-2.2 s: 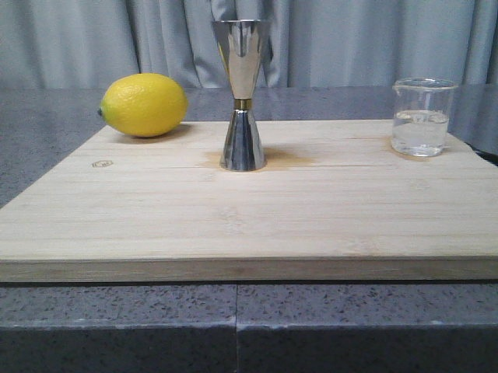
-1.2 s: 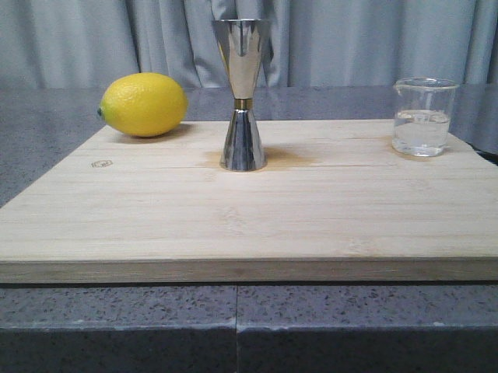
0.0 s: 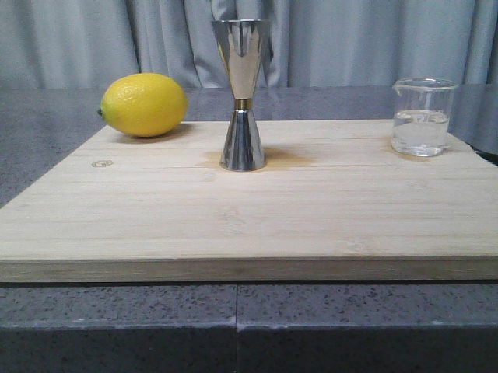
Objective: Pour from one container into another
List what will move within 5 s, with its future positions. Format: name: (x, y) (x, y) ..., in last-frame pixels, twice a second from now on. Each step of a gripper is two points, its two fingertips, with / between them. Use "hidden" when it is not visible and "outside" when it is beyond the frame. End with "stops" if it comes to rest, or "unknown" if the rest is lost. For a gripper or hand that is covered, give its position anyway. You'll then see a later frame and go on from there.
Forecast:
robot's left gripper: outside outside outside outside outside (33, 9)/outside (38, 1)/outside (72, 57)/(79, 51) (164, 117)/(174, 126) (220, 112)/(231, 125) (262, 109)/(276, 123)

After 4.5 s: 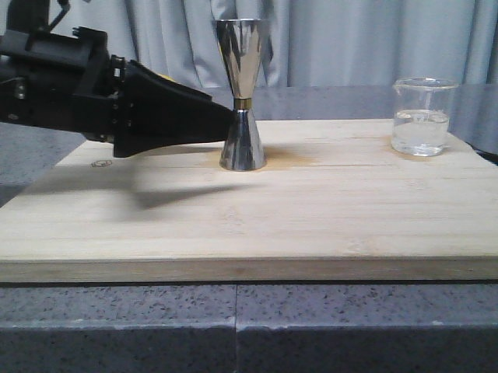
robot's left gripper: (220, 112)/(231, 125) (262, 109)/(276, 123) (264, 108)/(276, 119) (268, 111)/(271, 114) (268, 110)/(271, 112) (269, 106)/(272, 109) stops
robot's right gripper: outside outside outside outside outside outside outside outside outside (453, 72)/outside (395, 126)/(453, 117)

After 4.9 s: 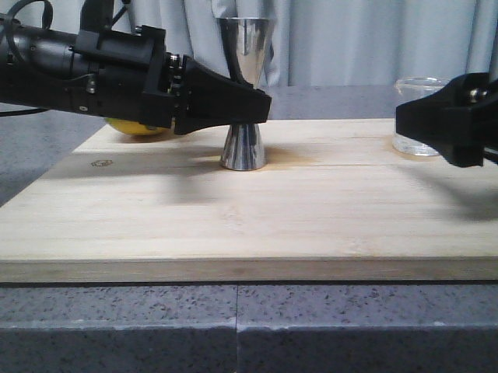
small glass beaker: (423, 117) (423, 117) (423, 117) (423, 117) (423, 116) (412, 101) (364, 55) (319, 24) (287, 10) stops
robot's right gripper: (403, 122)/(462, 112) (385, 129)/(440, 121) (376, 137)/(422, 130) (374, 131)/(419, 124) (379, 129)/(415, 123) (376, 118)/(411, 113) (329, 70)/(359, 59) (287, 31)/(312, 17) (264, 27)/(282, 1) (265, 34)/(279, 4) (265, 35)/outside

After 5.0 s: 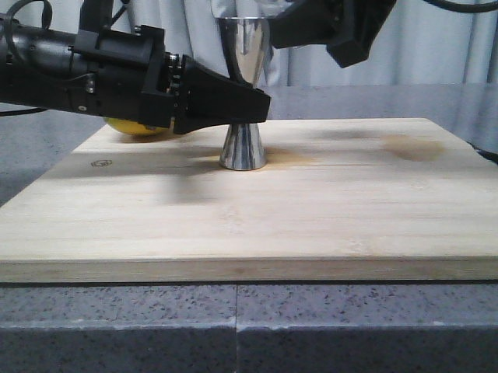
steel double-cone jigger: (244, 93) (244, 93) (245, 90) (246, 86) (247, 80) stops
robot's left gripper: (269, 105)/(272, 109) (269, 105)/(272, 109) (269, 105)/(272, 109) (270, 98)/(273, 101) (272, 89)/(275, 92) stops
robot's right gripper: (265, 35)/outside (263, 13)/outside (263, 12)/outside (268, 11)/outside (274, 20)/outside (275, 9)/outside (276, 10)/outside (278, 16)/outside (279, 17)/outside (272, 19)/outside (279, 19)/outside

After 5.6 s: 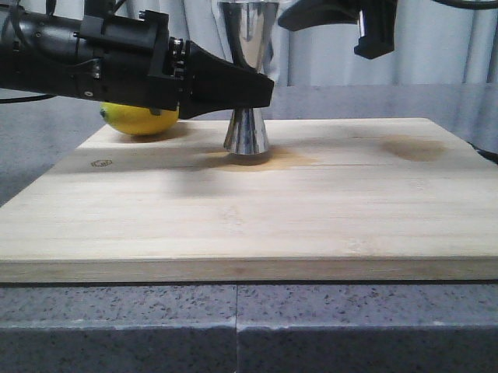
small glass beaker: hidden hidden hidden hidden hidden hidden hidden hidden (424, 19) (426, 54) (423, 87)
robot's right gripper: (280, 23)/outside (279, 15)/outside (279, 14)/outside (281, 17)/outside (281, 17)/outside (276, 7)/outside outside outside (410, 18)/(426, 7) (396, 66)/(409, 59) (393, 108)/(406, 101)

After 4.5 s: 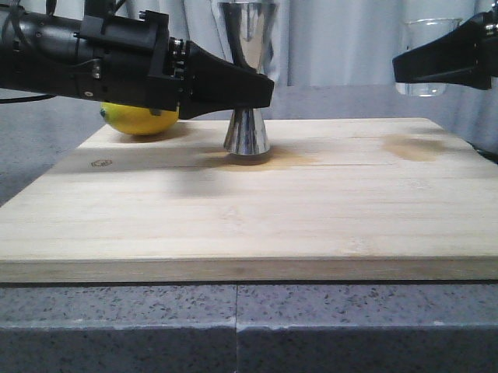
steel double-cone jigger: (247, 77) (247, 77) (247, 77) (247, 77) (247, 77) (247, 78) (246, 85) (246, 88) (246, 88) (246, 88) (243, 91)
small glass beaker: (426, 57) (423, 88) (421, 101) (422, 108) (425, 109) stops
robot's left gripper: (272, 90)/(275, 93) (272, 90)/(275, 93) (272, 90)/(275, 93) (272, 90)/(275, 93) (272, 90)/(275, 93) (272, 91)/(275, 94) (271, 95)/(274, 98) (268, 100)/(271, 103) (268, 100)/(271, 103) (268, 100)/(271, 103) (266, 96)/(275, 104)
robot's right gripper: (395, 71)/(408, 64) (394, 110)/(407, 103) (387, 124)/(401, 116) (385, 127)/(405, 115) (392, 79)/(416, 63) outside stops

